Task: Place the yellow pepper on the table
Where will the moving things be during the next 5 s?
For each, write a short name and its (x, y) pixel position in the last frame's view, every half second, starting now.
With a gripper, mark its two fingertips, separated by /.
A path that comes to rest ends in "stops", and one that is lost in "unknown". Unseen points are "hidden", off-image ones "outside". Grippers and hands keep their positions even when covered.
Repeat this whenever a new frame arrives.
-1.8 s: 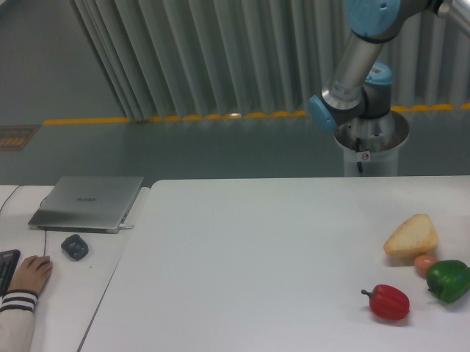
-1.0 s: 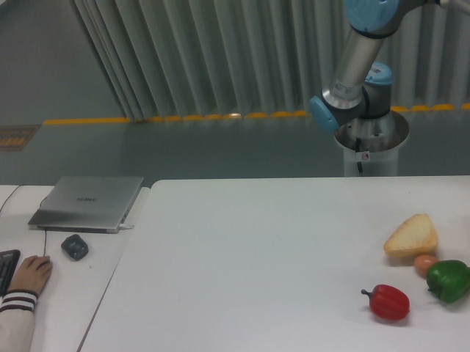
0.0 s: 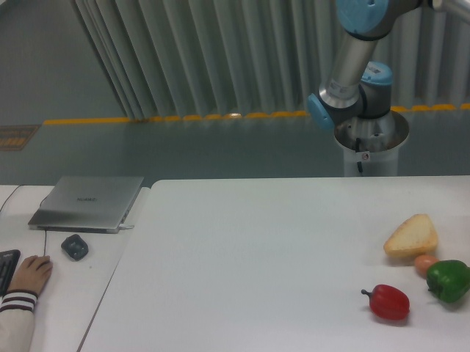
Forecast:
yellow bell pepper: hidden hidden hidden (467, 313) (469, 320) (467, 334) stops
gripper: outside outside outside outside outside/(457, 302) outside/(463, 301) outside outside outside outside outside

